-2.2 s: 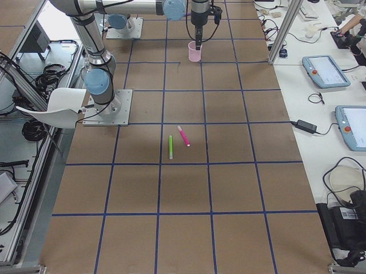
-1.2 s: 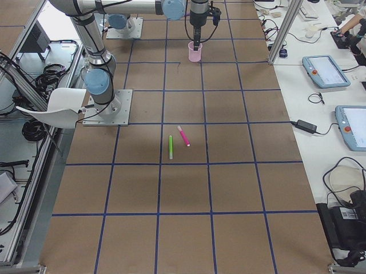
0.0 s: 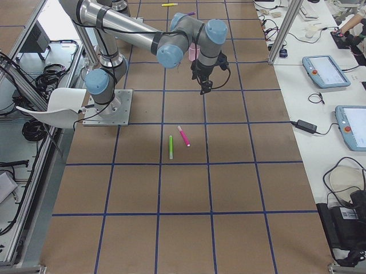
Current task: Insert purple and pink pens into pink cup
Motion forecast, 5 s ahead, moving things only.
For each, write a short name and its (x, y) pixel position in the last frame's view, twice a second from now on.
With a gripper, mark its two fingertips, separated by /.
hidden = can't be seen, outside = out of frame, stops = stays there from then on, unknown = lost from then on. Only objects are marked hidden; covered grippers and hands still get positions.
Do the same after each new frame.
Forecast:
pink pen: (184, 136) (184, 136) (184, 136) (184, 136) (184, 136) (184, 136) (184, 136) (184, 136) (184, 136) (190, 115) (198, 91)
purple pen: (187, 14) (187, 14) (187, 14) (187, 14) (187, 14) (187, 14) (189, 12) (192, 9) (195, 7) stops
robot's left gripper: outside outside outside/(197, 5) (192, 5)/(196, 10) (191, 9)/(196, 14) (191, 12)/(195, 17) (192, 13)/(195, 17) (193, 15)/(194, 16) (200, 8)/(201, 9) (202, 5)/(203, 6) (202, 5)/(203, 6)
robot's right gripper: (194, 79)/(202, 93) (189, 102)/(203, 114) (187, 126)/(203, 130) (189, 141)/(204, 136) (187, 144)/(200, 136) (186, 145)/(199, 137) (184, 145)/(196, 138) (182, 145)/(192, 139) (186, 143)/(189, 141) (192, 136)/(195, 135) (204, 105)/(207, 104)

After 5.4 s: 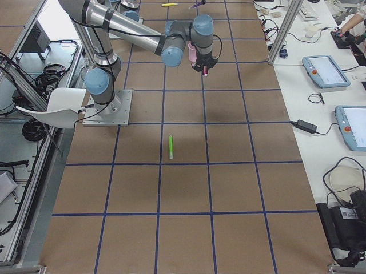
pink pen: (205, 69) (199, 48) (194, 38) (193, 43) (194, 46) (195, 49) (195, 51) stops
purple pen: (197, 5) hidden hidden hidden hidden (200, 5) (203, 7) (209, 10) (212, 17) (210, 25) (207, 31)
robot's left gripper: (202, 5)/(203, 6) (202, 5)/(203, 6) (202, 5)/(203, 6) (202, 5)/(203, 6) (202, 6)/(203, 7) (202, 5)/(203, 7) (205, 4)/(206, 6) (214, 9)/(215, 10) (218, 15)/(219, 16) (215, 25)/(216, 26) (212, 30)/(213, 31)
robot's right gripper: (203, 74)/(206, 73) (198, 46)/(201, 46) (193, 40)/(195, 40) (194, 44)/(197, 43) (195, 47)/(197, 46) (196, 46)/(201, 45) (194, 43)/(207, 38) (196, 40)/(212, 38) (194, 39)/(209, 44) (194, 35)/(202, 44) (195, 32)/(196, 43)

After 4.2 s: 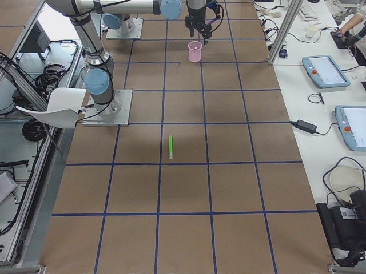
purple pen: (212, 21) (209, 27) (205, 33) (202, 38) (201, 40) (200, 42) (198, 45) (197, 48) stops
robot's left gripper: (218, 19)/(219, 20) (214, 28)/(215, 29) (210, 31)/(211, 33) (209, 32)/(210, 33) (206, 34)/(207, 35) (205, 35)/(207, 37) (203, 30)/(208, 37) (206, 15)/(210, 22) outside/(202, 4) outside outside
robot's right gripper: (193, 37)/(205, 44) (195, 33)/(200, 44) (196, 32)/(195, 43) stops

